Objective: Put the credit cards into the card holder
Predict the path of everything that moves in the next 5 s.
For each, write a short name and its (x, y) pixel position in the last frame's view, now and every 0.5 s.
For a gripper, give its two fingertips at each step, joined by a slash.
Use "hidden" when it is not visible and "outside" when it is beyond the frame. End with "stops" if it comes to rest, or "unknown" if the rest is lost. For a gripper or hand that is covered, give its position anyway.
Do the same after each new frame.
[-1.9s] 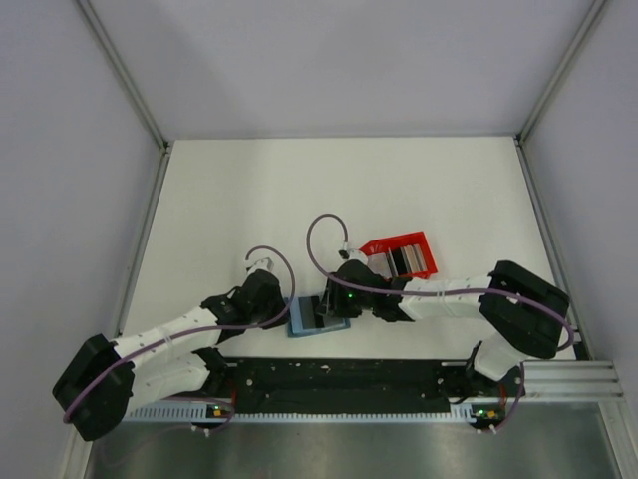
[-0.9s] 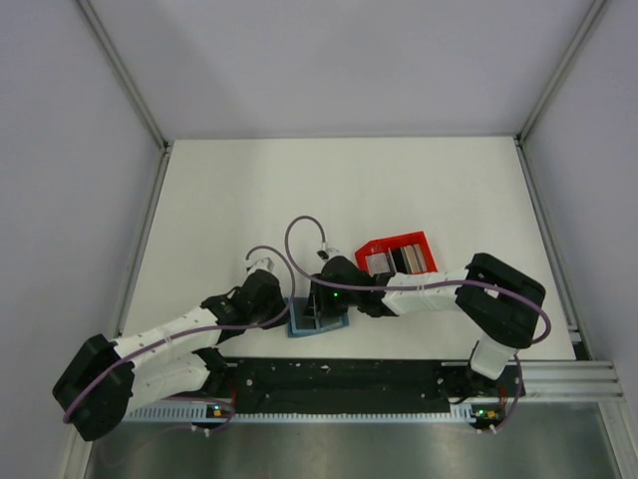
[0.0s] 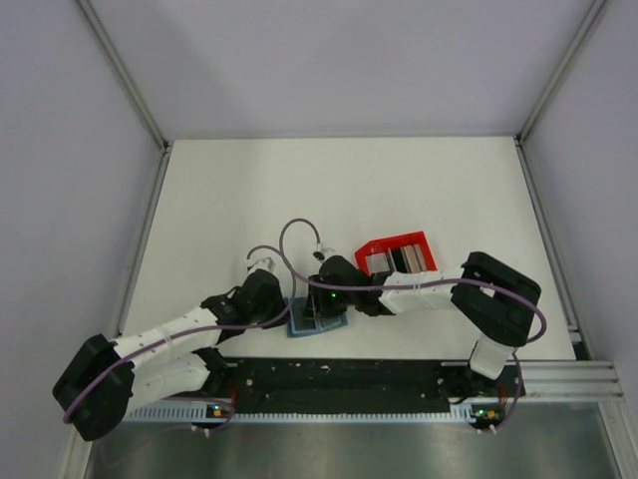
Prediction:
red card bin: (397, 259) (394, 262) (393, 263) (395, 263) (392, 263) (389, 264) (386, 265) (382, 266) stops
dark credit card: (398, 261) hidden (397, 265) (399, 265) (397, 265) (394, 265) (390, 266) (386, 266) stops
robot's right gripper: (304, 315)/(312, 313) (342, 263)/(354, 262) (383, 256)/(397, 258) (388, 261)/(393, 261) (388, 259)/(389, 259) (386, 258)/(386, 258) (380, 260)/(381, 260) (374, 261)/(376, 262) (375, 262)/(377, 262) (380, 260)/(381, 260) (383, 267)/(385, 267)

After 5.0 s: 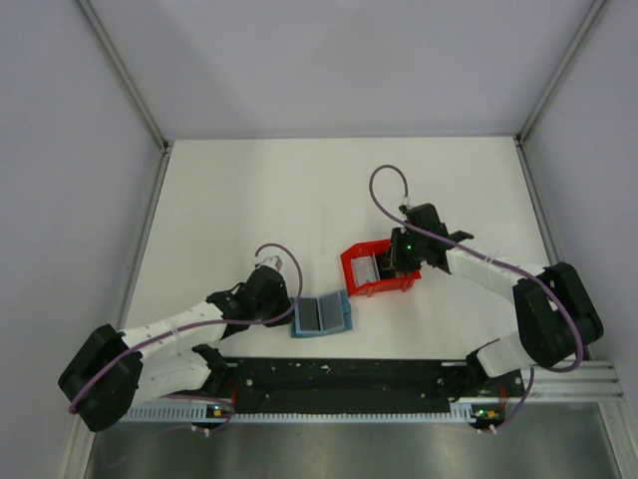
dark credit card: (384, 266) (386, 266) (386, 266) (382, 267) (379, 267) (379, 267) (380, 267) (380, 264) (376, 255) (329, 292) (308, 295)
robot's right gripper: (383, 267)/(385, 267) (377, 260)/(384, 262) (373, 263)/(377, 264) (371, 264)/(373, 264) (371, 262)/(373, 263) (378, 264)/(379, 264) (371, 267)/(372, 267) (377, 263)/(377, 263) (378, 249)/(378, 249) (325, 292)/(325, 292) (303, 294)/(303, 294)

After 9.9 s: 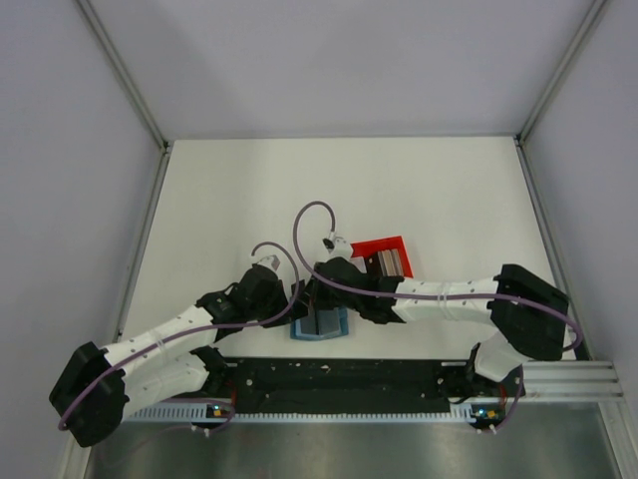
dark credit card: (301, 299) (304, 304) (310, 304) (319, 301) (324, 303) (321, 318) (319, 324) (327, 317) stops
robot's right gripper: (299, 296)/(299, 296) (303, 302)/(303, 302) (310, 301)/(310, 301) (319, 298)/(319, 298) (324, 295)/(324, 295) (322, 319)/(322, 319) (319, 320)/(319, 320) (329, 311)/(329, 311) (326, 311)/(326, 311) stops

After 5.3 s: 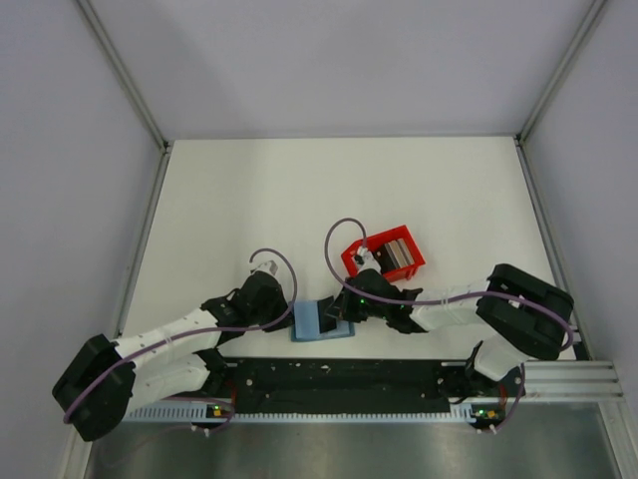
robot's right gripper: (328, 311)/(328, 311) (323, 311)/(323, 311) (325, 314)/(325, 314) (324, 316)/(324, 316) (324, 315)/(324, 315) (320, 315)/(322, 316) (324, 315)/(331, 315) (327, 316)/(331, 316) (324, 316)/(332, 316) (317, 319)/(325, 319) (323, 318)/(333, 318)

